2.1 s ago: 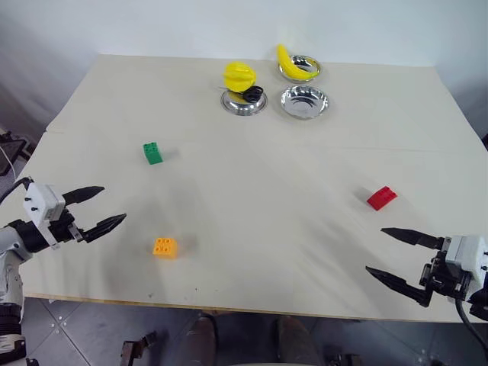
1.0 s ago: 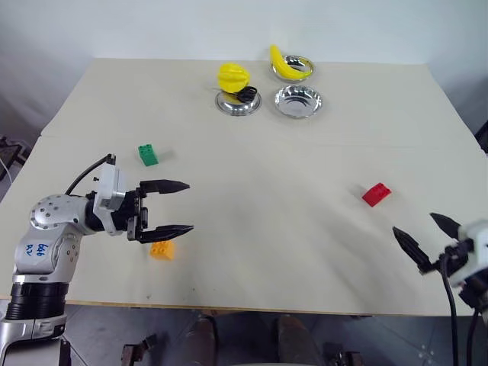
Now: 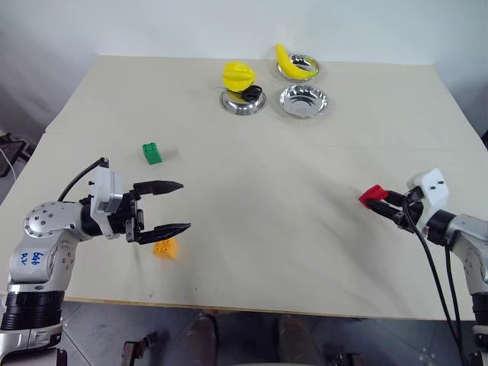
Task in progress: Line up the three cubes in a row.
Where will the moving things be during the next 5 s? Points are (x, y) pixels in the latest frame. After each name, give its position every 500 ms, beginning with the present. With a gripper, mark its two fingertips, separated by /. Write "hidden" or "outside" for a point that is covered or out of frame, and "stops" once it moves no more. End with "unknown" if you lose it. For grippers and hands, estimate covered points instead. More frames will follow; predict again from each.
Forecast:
red toy block: (373, 197) (324, 201) (305, 202) (306, 202) (309, 203) (310, 203) (307, 202) (308, 202) stops
green toy block: (152, 153) (150, 154) (148, 154) (150, 154) (156, 153) (156, 152) (153, 153) (157, 153) (178, 153) (202, 156) (255, 190)
left gripper: (184, 185)/(191, 224) (181, 187)/(189, 224) (165, 183)/(177, 219) (123, 191)/(143, 217) (56, 222)/(85, 228) (122, 150)/(148, 161) (136, 152)/(160, 161) (151, 155)/(167, 159) (172, 154)/(184, 162) (196, 153)/(205, 167) (251, 183)/(253, 200)
right gripper: (379, 192)/(364, 201) (327, 193)/(320, 209) (314, 176)/(310, 202) (326, 165)/(319, 202) (339, 180)/(323, 217) (358, 188)/(341, 222) (363, 192)/(343, 226) (370, 191)/(347, 224) (376, 201)/(355, 234) (385, 211)/(364, 245) (404, 223)/(381, 256)

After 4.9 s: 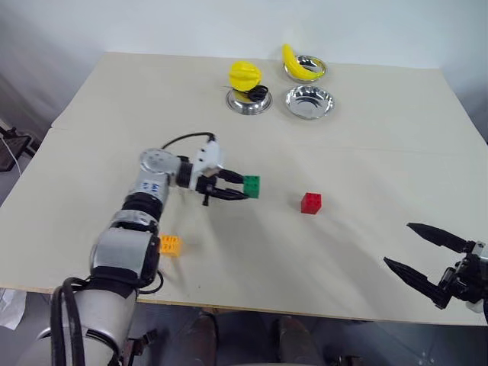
green toy block: (251, 187) (273, 203) (268, 198) (265, 199) (262, 199) (258, 199) (261, 199) stops
orange toy block: (169, 246) (172, 245) (171, 245) (171, 245) (167, 246) (163, 247) (166, 246) (165, 247) (193, 203) (215, 192) (217, 194)
left gripper: (247, 180)/(249, 197) (268, 196)/(270, 211) (264, 192)/(266, 207) (259, 191)/(261, 213) (200, 138)/(204, 167) (73, 216)/(86, 242) (112, 232)/(120, 260) (175, 230)/(175, 262) (195, 192)/(202, 215) (215, 184)/(222, 202) (215, 185)/(221, 204)
right gripper: (406, 224)/(384, 258) (396, 217)/(371, 250) (393, 219)/(369, 253) (392, 231)/(371, 265) (368, 219)/(353, 255) (319, 220)/(317, 265) (317, 227)/(317, 273) (324, 232)/(323, 276) (343, 232)/(338, 274) (354, 234)/(346, 276) (357, 236)/(348, 277)

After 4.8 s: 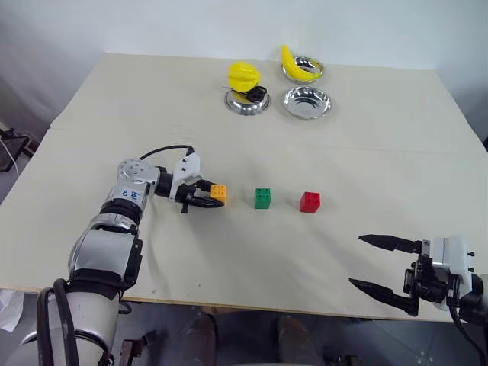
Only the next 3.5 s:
left gripper: (218, 187)/(225, 204) (210, 181)/(215, 205) (205, 172)/(212, 198) (203, 176)/(208, 202) (212, 177)/(218, 204) (219, 179)/(224, 207) (210, 179)/(214, 206) (155, 195)/(159, 225)
right gripper: (358, 237)/(348, 279) (357, 233)/(347, 275) (353, 231)/(343, 273) (349, 231)/(341, 272) (350, 235)/(342, 276) (351, 236)/(341, 277) (350, 233)/(340, 274) (370, 234)/(361, 275)

